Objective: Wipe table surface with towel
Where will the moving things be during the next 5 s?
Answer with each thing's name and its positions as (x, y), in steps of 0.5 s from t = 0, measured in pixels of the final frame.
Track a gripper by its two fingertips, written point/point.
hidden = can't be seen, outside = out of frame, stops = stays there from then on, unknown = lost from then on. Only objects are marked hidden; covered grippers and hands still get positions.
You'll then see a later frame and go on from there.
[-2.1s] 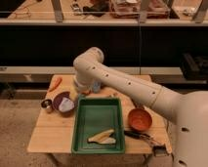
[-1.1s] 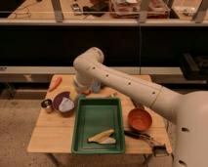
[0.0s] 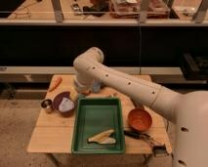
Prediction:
robot's right gripper: (86, 90)/(72, 100) (87, 84)/(71, 90) (84, 84)/(68, 88) (76, 88)/(61, 93) (73, 92)/(58, 98) (71, 97)/(56, 104) (72, 98)/(58, 105) (72, 99)/(58, 107) (73, 99)/(59, 106) (73, 100)/(60, 107) (66, 103)/(62, 106)

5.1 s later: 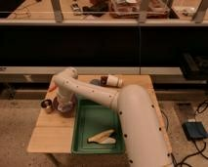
light blue-gray towel: (66, 105) (66, 103) (65, 94) (58, 107) (57, 113) (56, 119) (52, 127) (54, 130) (54, 132) (52, 129) (49, 133)
robot's right gripper: (64, 104)/(62, 105) (65, 100)/(64, 101) (65, 90)/(63, 90) (59, 102)/(58, 103) (59, 111)/(58, 112) (56, 113)/(55, 114) (50, 121)/(50, 122) (53, 125)/(53, 126) (53, 128)/(52, 129) (52, 122)/(51, 123) (45, 127)/(45, 128)

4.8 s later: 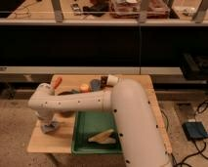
light blue-gray towel: (50, 127) (48, 139) (54, 141) (63, 131) (57, 127) (56, 132) (56, 140) (62, 137) (60, 129) (54, 130) (58, 133)
robot's right gripper: (48, 122)/(48, 123) (43, 137)/(42, 138) (52, 137)/(52, 139) (65, 126)/(64, 127) (56, 120)/(56, 122) (43, 129)/(42, 130) (47, 139)/(46, 141) (64, 131)/(63, 133) (62, 123)/(61, 124) (45, 127)/(44, 128) (43, 135)/(42, 136)

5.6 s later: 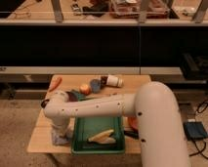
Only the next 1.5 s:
light blue-gray towel: (62, 137) (61, 130) (50, 130) (44, 140)
robot's right gripper: (63, 132)/(62, 134) (64, 124)/(63, 125) (51, 125)/(50, 126) (45, 137)/(44, 139)

